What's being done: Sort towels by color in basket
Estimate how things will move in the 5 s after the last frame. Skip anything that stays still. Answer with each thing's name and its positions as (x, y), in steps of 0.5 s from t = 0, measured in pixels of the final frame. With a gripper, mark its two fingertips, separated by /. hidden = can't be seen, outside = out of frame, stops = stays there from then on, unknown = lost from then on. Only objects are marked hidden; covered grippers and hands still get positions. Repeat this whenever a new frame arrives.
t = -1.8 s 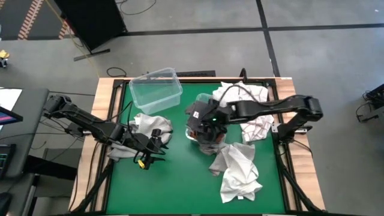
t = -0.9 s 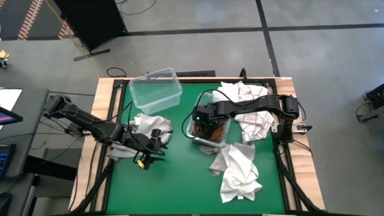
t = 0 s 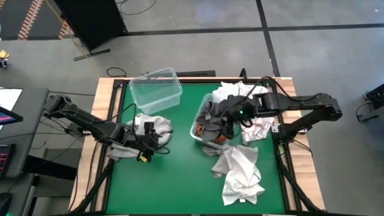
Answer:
large light grey towel: (142, 136) (142, 136) (142, 136) (143, 137) (161, 133) (162, 96) (158, 68) (159, 79) (158, 89) stops
robot's left gripper: (163, 138)/(162, 148) (157, 131)/(158, 140) (152, 132)/(154, 142) (157, 137)/(157, 138) (172, 120)/(172, 120) (169, 80)/(169, 81) (153, 51)/(154, 52) (156, 62)/(157, 63) (156, 81)/(156, 81) (153, 83)/(153, 85) (155, 77)/(158, 85)
robot's right gripper: (213, 123)/(215, 117) (220, 145)/(221, 137) (227, 158)/(227, 149) (226, 169)/(225, 160) (224, 178)/(225, 170) (223, 181)/(224, 173) (222, 181)/(223, 173) stops

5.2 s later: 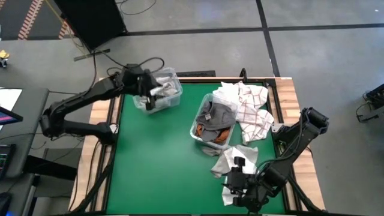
white towel: (242, 176) (242, 176) (241, 177) (235, 176) (226, 173) (216, 170) (207, 164) (197, 154) (187, 143) (171, 112) (162, 85)
small light grey towel: (228, 159) (228, 159) (228, 159) (227, 159) (225, 161) (222, 162) (221, 163) (220, 164) stops
robot's left gripper: (164, 86)/(166, 95) (177, 123)/(174, 133) (187, 158)/(181, 167) (191, 165)/(185, 172) (198, 166)/(191, 175) (209, 166)/(201, 178) (214, 169)/(208, 176) (202, 168)/(202, 168) (192, 156)/(191, 157) (172, 112)/(172, 112) (158, 79)/(159, 79)
robot's right gripper: (222, 184)/(223, 176) (243, 182)/(246, 175) (260, 179)/(265, 173) (232, 179)/(235, 173) (213, 172)/(215, 166) (214, 177)/(216, 171) (214, 179)/(216, 172) (221, 186)/(222, 180) (225, 181)/(227, 174) stops

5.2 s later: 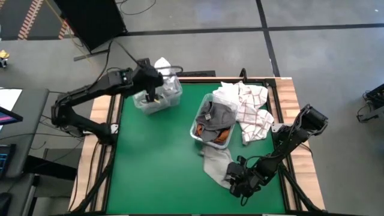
white towel: (161, 80) (158, 85) (156, 89) stops
small light grey towel: (219, 166) (219, 166) (219, 166) (219, 166) (218, 167) (216, 168) (213, 170) (213, 170) (212, 170) (203, 168) (188, 151)
robot's left gripper: (158, 75)/(158, 75) (162, 78)/(163, 79) (159, 87)/(159, 87) (157, 87)/(158, 91) (159, 85)/(160, 94) (179, 134)/(174, 143) (198, 165)/(192, 173) (212, 169)/(205, 179) (205, 170)/(202, 175) (190, 169)/(190, 169) (176, 155)/(176, 155)
robot's right gripper: (225, 180)/(227, 174) (224, 180)/(226, 174) (224, 181)/(226, 175) (224, 181)/(226, 175) (221, 179)/(223, 173) (212, 177)/(214, 171) (215, 189)/(216, 182) (224, 198)/(224, 189) (230, 189)/(232, 180) (243, 151)/(249, 144) (245, 143)/(252, 137)

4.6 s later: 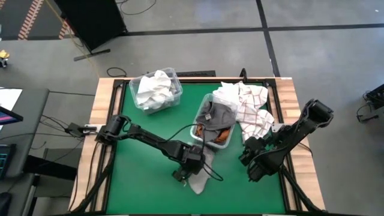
small light grey towel: (201, 168) (185, 146) (172, 121) (162, 92) (160, 85) (160, 88) stops
red-checked white towel: (253, 112) (253, 112) (253, 112) (253, 112) (253, 112) (253, 112) (253, 112) (253, 112) (251, 110) (250, 111) (247, 106)
robot's left gripper: (186, 167)/(186, 167) (173, 148)/(173, 148) (161, 100)/(161, 100) (148, 59)/(148, 59) (155, 65)/(155, 65) (158, 84)/(158, 85) (159, 84)/(161, 91) (162, 84)/(164, 93) (166, 85)/(167, 94) (170, 87)/(172, 97) (176, 93)/(175, 103)
robot's right gripper: (245, 146)/(252, 140) (245, 142)/(252, 137) (243, 143)/(250, 137) (240, 142)/(247, 136) (239, 143)/(246, 138) (239, 140)/(246, 134) (241, 122)/(249, 118) (244, 117)/(251, 112) (244, 122)/(251, 118) (247, 121)/(248, 121) (244, 112)/(245, 112)

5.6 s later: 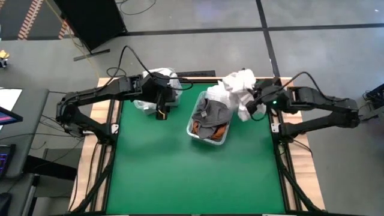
red-checked white towel: (242, 92) (220, 85) (207, 92) (201, 99) (195, 96) (171, 74) (156, 75) (159, 80) (160, 83) stops
robot's left gripper: (178, 96)/(177, 106) (189, 87)/(189, 99) (193, 74)/(195, 92) (204, 87)/(201, 103) (198, 89)/(198, 90) (168, 62)/(169, 62) (152, 63)/(152, 63) (159, 81)/(159, 82) (162, 91)/(162, 92) (161, 91)/(163, 94) (162, 91)/(165, 98)
robot's right gripper: (249, 90)/(249, 90) (231, 85)/(232, 84) (212, 89)/(212, 88) (197, 94)/(197, 93) (202, 94)/(203, 88) (222, 99)/(227, 88) (235, 104)/(242, 94) (236, 105)/(242, 95) (238, 108)/(244, 99) (245, 111)/(253, 104) (243, 111)/(250, 106)

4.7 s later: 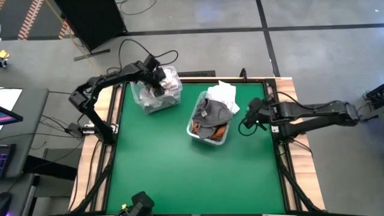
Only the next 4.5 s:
small white towel: (223, 96) (223, 96) (221, 95) (220, 94) (222, 93) (228, 93) (232, 94) (233, 95) (228, 103) (224, 107)
robot's left gripper: (161, 90)/(163, 96) (162, 90)/(165, 97) (158, 87)/(161, 95) (160, 84)/(163, 93) (165, 88)/(166, 97) (174, 88)/(175, 98) (193, 85)/(193, 96) (209, 84)/(208, 95) (222, 96)/(218, 108) (228, 98)/(224, 114)
robot's right gripper: (246, 110)/(254, 104) (240, 110)/(247, 105) (234, 106)/(240, 102) (227, 106)/(232, 102) (226, 106)/(226, 105) (231, 97)/(232, 97) (239, 92)/(239, 91) (241, 100)/(241, 99) (230, 103)/(230, 103) (218, 105)/(218, 105)

